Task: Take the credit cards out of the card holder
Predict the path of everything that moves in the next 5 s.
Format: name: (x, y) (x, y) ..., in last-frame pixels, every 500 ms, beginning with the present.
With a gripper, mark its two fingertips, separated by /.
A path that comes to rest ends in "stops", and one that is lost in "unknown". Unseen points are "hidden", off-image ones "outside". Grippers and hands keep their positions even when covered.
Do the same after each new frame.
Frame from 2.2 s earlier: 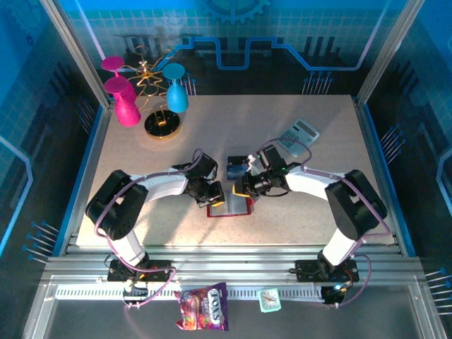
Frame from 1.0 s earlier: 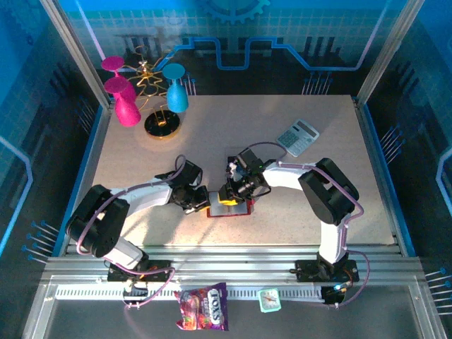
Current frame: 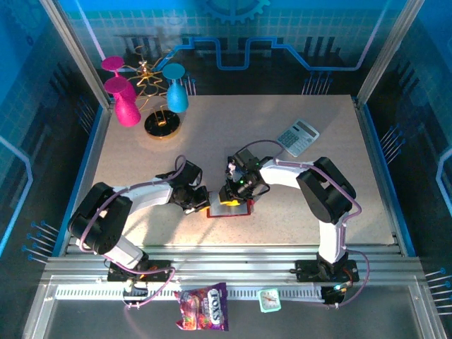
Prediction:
robot's left gripper: (207, 207)/(208, 207) (207, 207)/(208, 206) (210, 201)/(212, 200) (211, 202)/(215, 199) (210, 203)/(215, 200) (209, 203)/(210, 202) (209, 205)/(210, 204) (210, 205)/(210, 204) (210, 205)/(211, 204) (211, 201)/(214, 198) (215, 199)/(219, 195)

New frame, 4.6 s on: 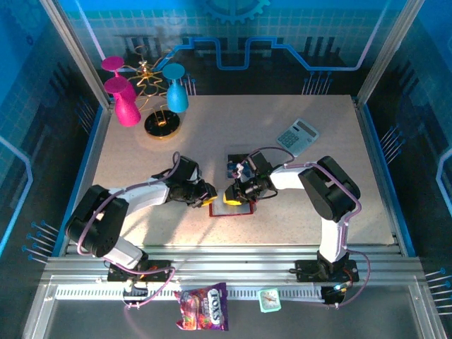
robot's left gripper: (212, 200)/(216, 197) (215, 199)/(220, 195) (217, 201)/(221, 198) (219, 204)/(222, 202) (219, 203)/(222, 201) (222, 196)/(227, 192) (230, 191)/(236, 187) (242, 196)/(249, 192) (244, 198)/(251, 194) (237, 190)/(245, 185) (222, 198)/(229, 193)
robot's right gripper: (224, 201)/(227, 202) (225, 201)/(227, 202) (225, 201)/(227, 202) (225, 201)/(227, 202) (226, 196)/(229, 197) (241, 188)/(245, 189) (250, 186)/(255, 188) (260, 188)/(266, 190) (262, 191)/(267, 193) (254, 187)/(259, 188) (236, 190)/(242, 191)

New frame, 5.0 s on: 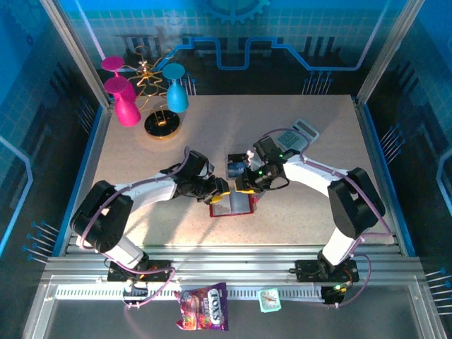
robot's left gripper: (222, 198)/(229, 193) (217, 202)/(220, 200) (217, 203)/(218, 202) (217, 204)/(217, 204) (217, 205)/(217, 204) (216, 205)/(217, 204) (216, 206)/(217, 205) (216, 207)/(216, 206) (216, 207)/(216, 206) (215, 206)/(215, 206) (214, 203)/(214, 203)
robot's right gripper: (236, 190)/(242, 191) (228, 200)/(233, 200) (228, 201)/(232, 202) (227, 201)/(230, 202) (226, 202)/(230, 202) (226, 201)/(230, 202) (227, 203)/(230, 204) (228, 203)/(232, 203) (229, 203)/(234, 204) (230, 203)/(235, 203) (227, 199)/(233, 199)

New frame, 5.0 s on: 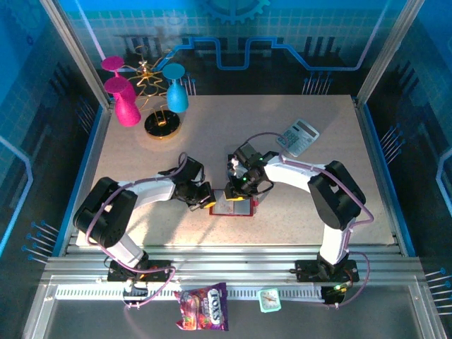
pale pink credit card: (225, 202) (225, 202) (225, 202) (227, 202) (227, 202) (227, 202) (227, 202) (228, 202) (229, 202) (235, 202) (239, 202)
robot's right gripper: (227, 199)/(232, 199) (228, 200)/(233, 201) (230, 199)/(235, 201) (230, 201)/(235, 202) (231, 201)/(235, 202) (231, 201)/(236, 203) (232, 203)/(236, 204) (232, 202)/(235, 204) (234, 202)/(235, 203) (241, 202)/(242, 202) (247, 200)/(248, 200)

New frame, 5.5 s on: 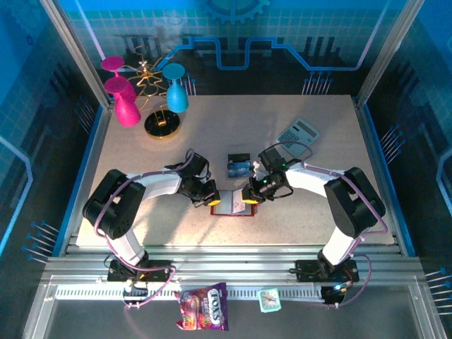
pale pink credit card: (239, 201) (239, 200) (239, 197) (242, 189) (248, 179) (247, 161) (241, 142) stops
robot's left gripper: (218, 202)/(219, 202) (218, 202)/(219, 202) (218, 202)/(219, 201) (215, 202)/(218, 200) (214, 200)/(217, 198) (209, 202)/(212, 201) (206, 203)/(209, 201) (205, 203)/(208, 201) (203, 206)/(206, 204) stops
robot's right gripper: (242, 200)/(245, 201) (242, 200)/(244, 200) (244, 197)/(244, 197) (247, 193)/(247, 193) (258, 185)/(258, 184) (250, 158)/(250, 158) (245, 139)/(245, 139) (243, 144)/(243, 143) (242, 146)/(242, 145) stops

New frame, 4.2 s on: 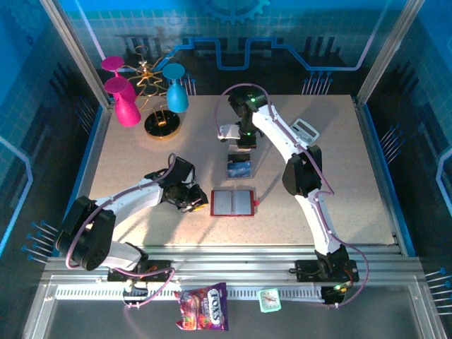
robot's right gripper: (242, 147)/(242, 147) (242, 150)/(242, 146) (242, 147)/(242, 140) (242, 155)/(243, 144) (241, 159)/(241, 148) (240, 156)/(241, 145) (240, 151)/(241, 139) (241, 143)/(243, 130) (238, 146)/(243, 135) (234, 163)/(241, 158) (229, 182)/(234, 181)

